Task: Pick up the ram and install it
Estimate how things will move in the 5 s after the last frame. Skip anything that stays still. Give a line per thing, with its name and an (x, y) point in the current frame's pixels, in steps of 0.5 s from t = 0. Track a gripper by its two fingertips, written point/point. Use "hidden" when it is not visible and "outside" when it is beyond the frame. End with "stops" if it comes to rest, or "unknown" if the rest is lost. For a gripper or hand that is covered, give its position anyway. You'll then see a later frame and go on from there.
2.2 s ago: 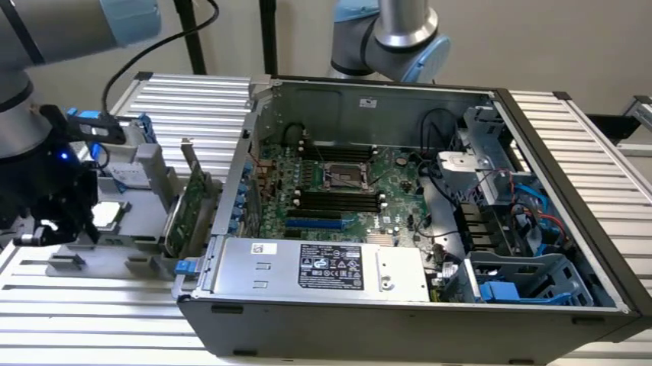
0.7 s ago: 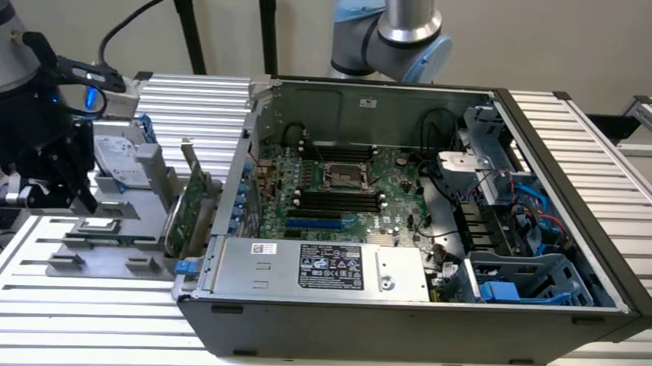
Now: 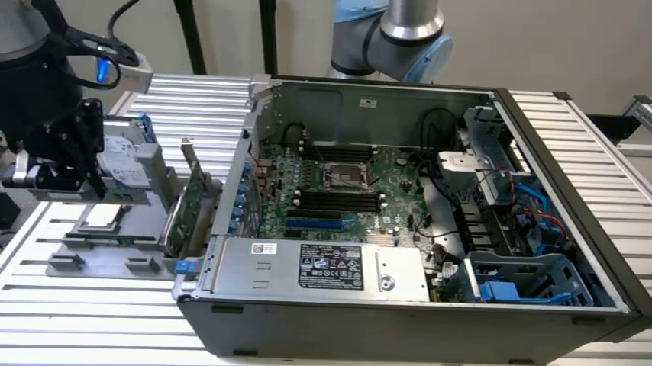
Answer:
green RAM stick: (90, 194) (103, 184) (120, 177) (141, 173) (158, 172) (178, 170) (199, 170) (220, 171) (246, 172) (267, 172) (287, 173)
gripper: (94, 195)/(94, 195) (107, 184)/(107, 184) (124, 175)/(124, 175) (143, 170)/(143, 170) (163, 168)/(163, 168) (184, 168)/(184, 168) (205, 168)/(205, 168) (226, 168)/(226, 168) (252, 169)/(252, 169) (273, 169)/(273, 169) (293, 170)/(293, 170)

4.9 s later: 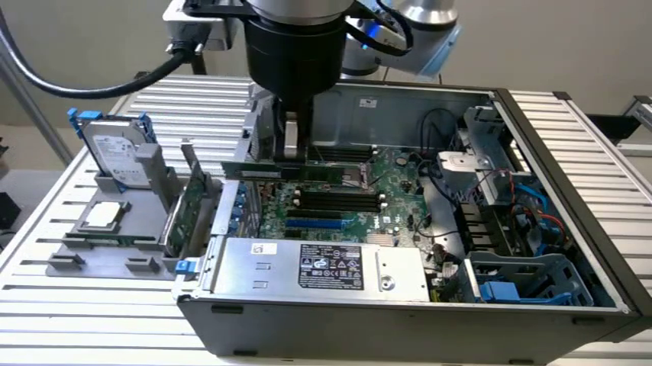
green RAM stick: (283, 173) (303, 172) (321, 170) (332, 164) (340, 158) (344, 153) stops
gripper: (289, 170)/(289, 170) (310, 171)/(310, 171) (328, 169)/(328, 169) (339, 163)/(339, 163) (346, 157)/(346, 157) (351, 152)/(351, 152) stops

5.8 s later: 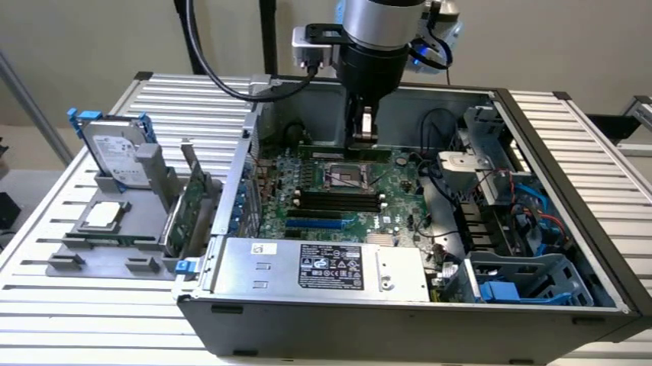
green RAM stick: (344, 154) (344, 158) (343, 162) (343, 167) (343, 171) (343, 175) (342, 180) (342, 184) (341, 188) (340, 191) (340, 195)
gripper: (350, 152)/(350, 152) (349, 157)/(349, 157) (348, 162)/(348, 162) (348, 166)/(348, 166) (347, 171)/(347, 171) (346, 175)/(346, 175) (346, 179)/(346, 179) (345, 183)/(345, 183) (347, 187)/(347, 187) (346, 191)/(346, 191) (346, 195)/(346, 195)

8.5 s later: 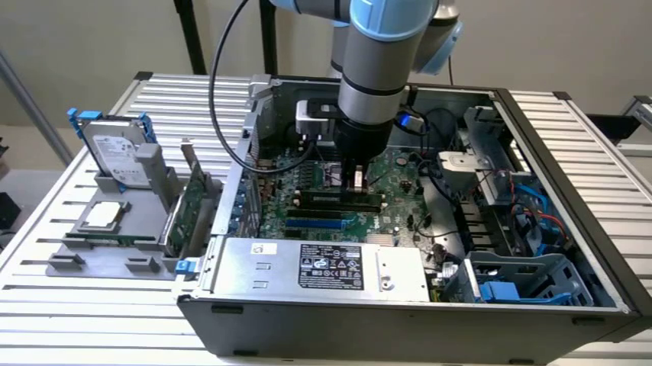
gripper: (345, 198)/(345, 198) (345, 198)/(345, 198) (345, 199)/(345, 199) (345, 198)/(345, 198) (345, 198)/(345, 198) (345, 200)/(345, 200) (345, 175)/(348, 214) (345, 170)/(349, 209) (345, 191)/(345, 191) stops

